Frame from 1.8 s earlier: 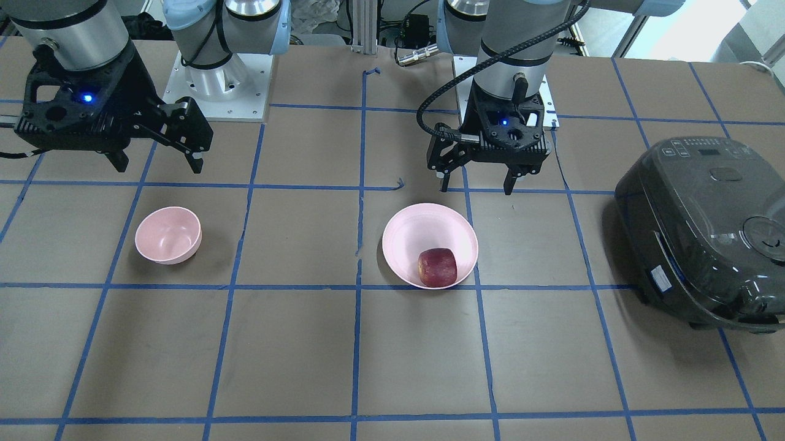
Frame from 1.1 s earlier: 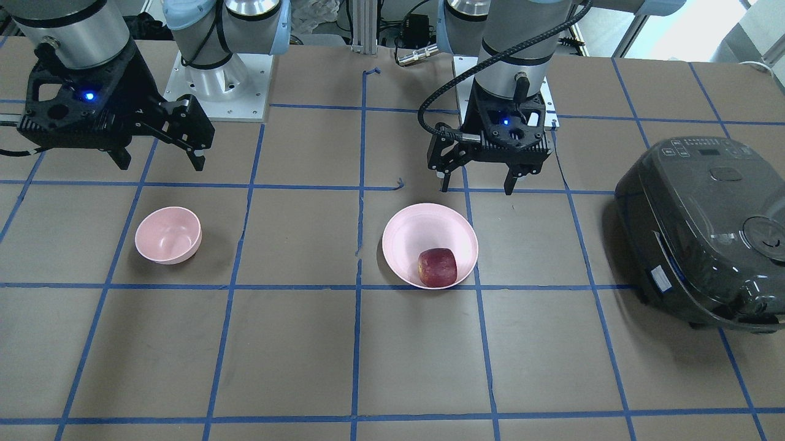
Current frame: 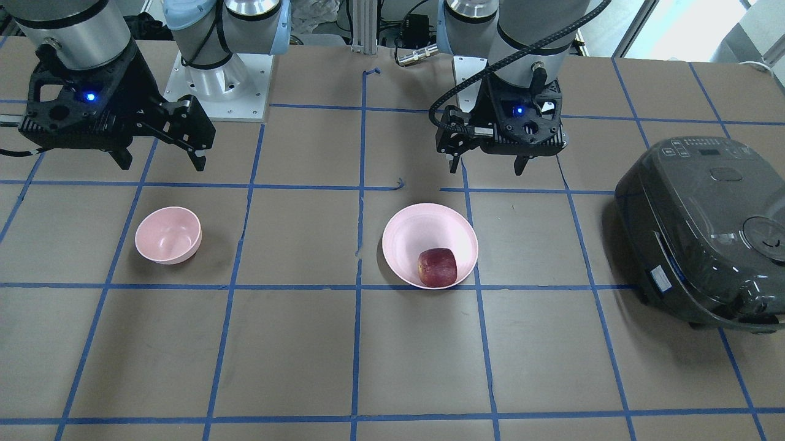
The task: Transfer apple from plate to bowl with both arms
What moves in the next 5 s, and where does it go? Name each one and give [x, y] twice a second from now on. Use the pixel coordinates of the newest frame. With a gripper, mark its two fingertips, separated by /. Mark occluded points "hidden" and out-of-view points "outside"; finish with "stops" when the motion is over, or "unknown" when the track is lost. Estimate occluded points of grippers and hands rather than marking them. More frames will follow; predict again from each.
red apple: [437, 267] [437, 267] [437, 267] [437, 267] [437, 267] [437, 267] [437, 267] [438, 259] [440, 237] [441, 231] [442, 225]
robot's left gripper: [514, 172]/[455, 171] [512, 176]/[454, 176] [509, 184]/[452, 184] [484, 241]/[433, 243] [466, 264]/[421, 265] [460, 268]/[418, 269] [453, 266]/[421, 267] [450, 255]/[417, 254] [457, 228]/[418, 226] [459, 224]/[419, 219] [461, 224]/[420, 219]
robot's right gripper: [200, 165]/[132, 165] [201, 165]/[133, 164] [201, 166]/[133, 165] [202, 167]/[135, 166] [202, 167]/[135, 166] [202, 167]/[135, 166] [202, 167]/[135, 166] [201, 167]/[134, 165] [199, 167]/[132, 166] [164, 180]/[100, 180] [145, 224]/[97, 222]

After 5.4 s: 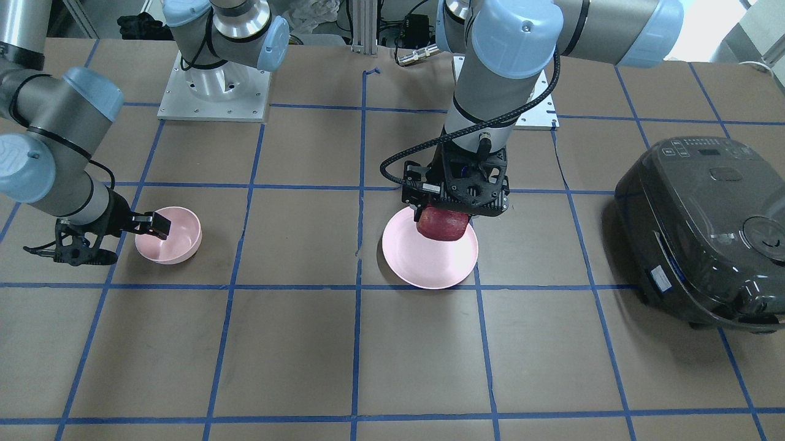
red apple: [443, 221] [443, 221] [443, 221] [443, 220] [443, 219] [442, 218] [408, 225] [362, 232] [310, 237] [304, 240] [300, 243]
small pink bowl: [168, 235] [176, 239] [185, 242] [216, 242] [254, 242] [292, 241] stops
robot's left gripper: [460, 224]/[419, 219] [460, 224]/[419, 218] [460, 224]/[419, 218] [460, 224]/[420, 218] [460, 223]/[420, 218] [456, 221]/[416, 216] [431, 223]/[392, 221] [366, 238]/[329, 239] [324, 237]/[289, 239] [314, 239]/[280, 241] [316, 241]/[280, 243]
robot's right gripper: [165, 236]/[123, 233] [162, 237]/[141, 237] [152, 244]/[150, 244] [224, 251]/[222, 251] [267, 251]/[265, 252] [272, 250]/[252, 254] [253, 233]/[199, 242] [216, 175]/[149, 183] [211, 160]/[141, 168] stops

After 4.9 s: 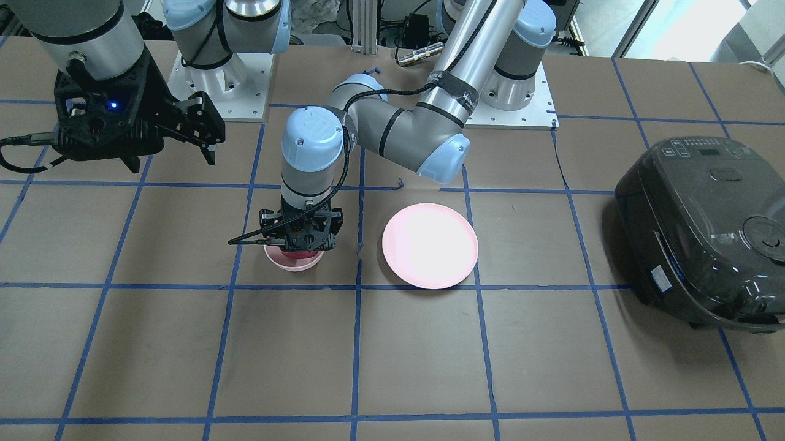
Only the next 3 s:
robot's left gripper: [315, 242]/[282, 244] [321, 239]/[275, 239] [378, 236]/[327, 227] [516, 190]/[458, 184] [546, 179]/[485, 176] stops
robot's right gripper: [210, 159]/[141, 167] [210, 159]/[141, 167] [214, 161]/[146, 169] [244, 183]/[182, 184] [257, 192]/[199, 192] [234, 152]/[170, 151] [232, 151]/[168, 150]

